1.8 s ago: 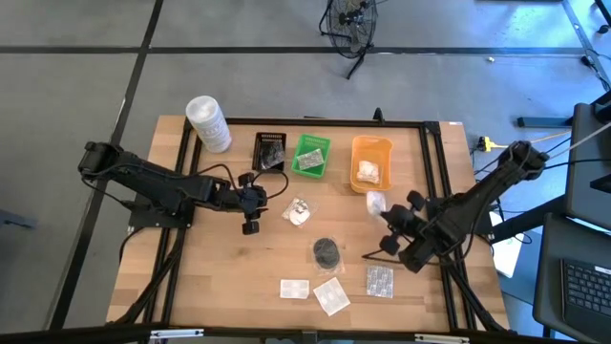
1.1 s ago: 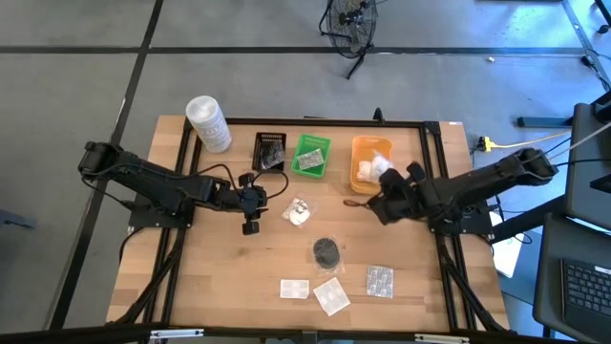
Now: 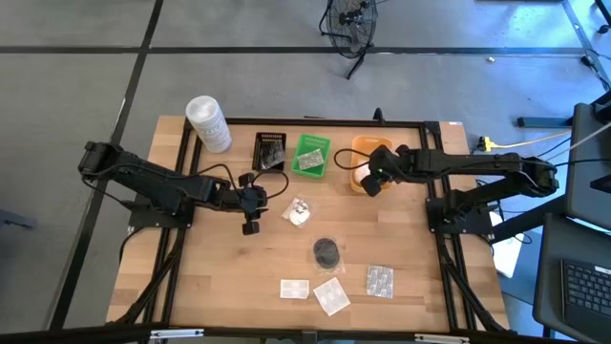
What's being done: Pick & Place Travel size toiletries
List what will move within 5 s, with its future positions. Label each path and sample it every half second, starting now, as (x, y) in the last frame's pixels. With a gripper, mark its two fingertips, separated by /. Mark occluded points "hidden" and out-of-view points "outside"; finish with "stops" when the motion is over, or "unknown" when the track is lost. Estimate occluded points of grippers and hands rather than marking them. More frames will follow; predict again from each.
small white blister pack: (294, 289) (294, 289) (294, 289) (294, 289) (294, 289) (294, 289) (294, 289) (295, 288) (296, 287) (297, 283) (298, 268)
robot's left gripper: (267, 202)/(268, 209) (274, 226)/(272, 234) (271, 258)/(267, 265) (279, 277)/(274, 283) (282, 281)/(277, 285) (285, 285)/(280, 289) (284, 296)/(279, 301) (289, 294)/(284, 299) (286, 284)/(283, 289) (286, 283)/(286, 283) (285, 272)/(285, 272)
robot's right gripper: (372, 172)/(377, 167) (371, 176)/(375, 171) (371, 190)/(372, 189) (373, 196)/(374, 195) (373, 196)/(374, 195) (372, 196)/(373, 195) (373, 196)/(373, 196) (372, 197)/(373, 196) (371, 198)/(372, 197) (370, 201)/(370, 201) (369, 201)/(369, 201)

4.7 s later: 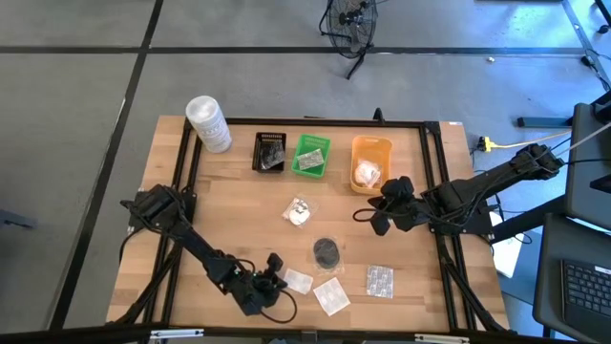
small white blister pack: (298, 281) (298, 259) (301, 208) (304, 175) (306, 167) (308, 160) stops
robot's left gripper: (286, 282)/(286, 282) (287, 263)/(287, 263) (291, 217)/(291, 217) (297, 168)/(297, 168) (299, 156)/(299, 156) (302, 160)/(302, 160) (302, 161)/(303, 162) (304, 158)/(306, 164) (299, 172)/(299, 178) (283, 206)/(282, 212) (273, 226)/(272, 231)
robot's right gripper: (368, 202)/(369, 201) (368, 202)/(369, 201) (366, 203)/(367, 203) (365, 206)/(365, 205) (364, 206)/(364, 205) (364, 207)/(364, 207) (363, 208)/(364, 206) (364, 207)/(364, 207) (364, 208)/(365, 206) (364, 208)/(364, 208) (365, 223)/(365, 223)

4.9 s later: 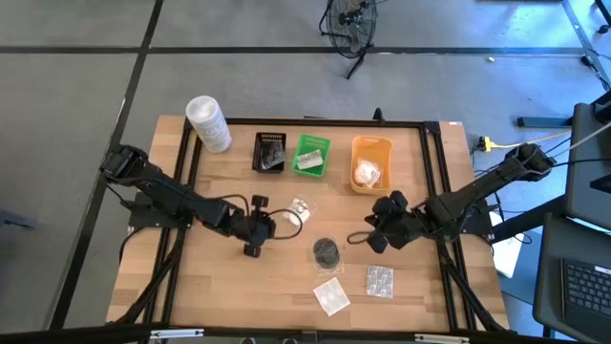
white item in clear bag: (299, 212) (299, 212) (299, 212) (299, 212) (299, 212) (300, 207) (300, 202) (300, 198) (301, 195) (303, 208) (306, 223)
robot's left gripper: (274, 223)/(273, 229) (279, 226)/(278, 231) (288, 207)/(285, 215) (288, 212)/(284, 222) (292, 218)/(287, 227) (297, 213)/(293, 221) (297, 207)/(293, 215) (297, 198)/(294, 207) (296, 202)/(296, 202) (296, 212)/(296, 212) (302, 229)/(302, 230)
robot's right gripper: (365, 220)/(366, 219) (358, 227)/(359, 226) (358, 221)/(358, 221) (357, 219)/(358, 219) (357, 220)/(358, 219) (357, 220)/(358, 219) (357, 220)/(357, 219) (357, 220)/(357, 220) (357, 221)/(357, 221) (353, 223)/(355, 220) (341, 219)/(350, 213)

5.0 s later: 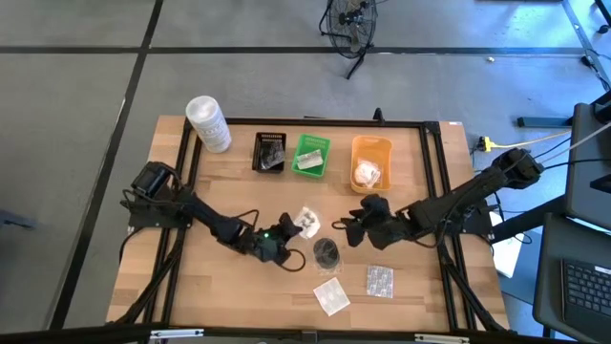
white item in clear bag: (306, 223) (312, 227) (314, 226) (314, 225) (318, 221) (331, 204) (353, 179) (367, 161) (369, 160) (369, 156) (369, 152)
robot's left gripper: (302, 229)/(302, 230) (307, 234)/(307, 234) (308, 233)/(308, 233) (309, 232)/(308, 232) (309, 228)/(307, 232) (303, 213)/(303, 220) (305, 214)/(304, 220) (303, 226)/(302, 231) (302, 227)/(300, 231) (299, 245)/(296, 249) (300, 241)/(296, 248)
robot's right gripper: (341, 219)/(350, 213) (326, 221)/(333, 214) (320, 229)/(326, 222) (323, 225)/(323, 225) (326, 219)/(326, 219) (336, 207)/(336, 207) (361, 179)/(361, 179) (373, 162)/(373, 162) (377, 155)/(378, 155) (371, 158)/(372, 157) (366, 160)/(375, 158)

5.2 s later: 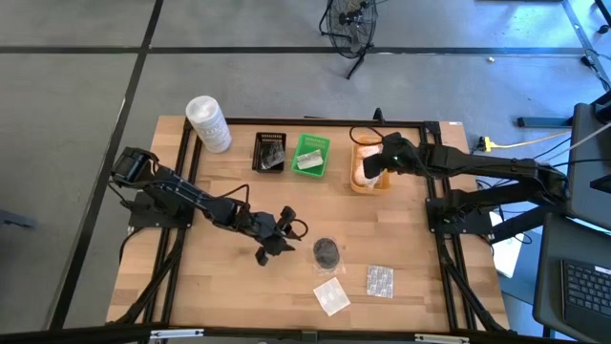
dark round pad in clear bag: (327, 254) (327, 254) (327, 254) (327, 254) (326, 255) (326, 256) (326, 258) (324, 252) (317, 240) (306, 225) (291, 194)
robot's left gripper: (301, 240)/(295, 249) (307, 246)/(300, 254) (315, 243)/(309, 250) (316, 235)/(310, 244) (316, 234)/(311, 243) (318, 238)/(313, 246) (315, 243)/(315, 243) (316, 237)/(316, 237) (311, 228)/(311, 228) (302, 215)/(302, 215) (285, 188)/(285, 188)
robot's right gripper: (366, 160)/(376, 157) (362, 179)/(370, 173) (362, 184)/(368, 179) (363, 183)/(368, 179) (363, 183)/(367, 180) (364, 183)/(367, 180) (364, 185)/(366, 183) stops

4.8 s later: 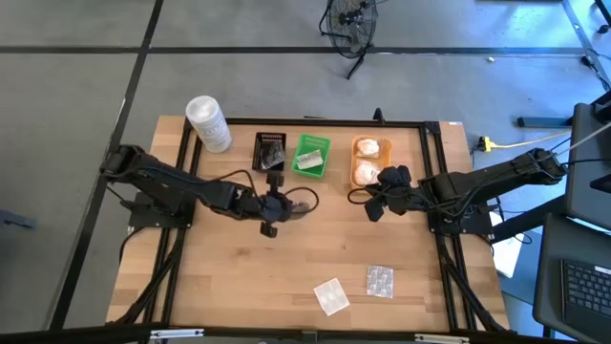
dark round pad in clear bag: (297, 209) (282, 170) (274, 156) (270, 149) (268, 148) stops
robot's left gripper: (292, 202)/(292, 202) (276, 165)/(276, 165) (270, 146)/(270, 146) (265, 136)/(265, 136) (263, 136)/(263, 136) (262, 138)/(262, 138) (261, 134)/(263, 141) (258, 135)/(262, 144) (270, 152)/(271, 162) (276, 182)/(275, 193) (278, 205)/(276, 215)
robot's right gripper: (365, 188)/(366, 187) (365, 188)/(366, 187) (365, 188)/(366, 187) (365, 188)/(366, 187) (365, 188)/(366, 187) (365, 188)/(366, 186) (364, 196)/(365, 195) (363, 197)/(364, 196) (363, 221)/(364, 219) (376, 255)/(377, 254) (387, 270)/(389, 267)

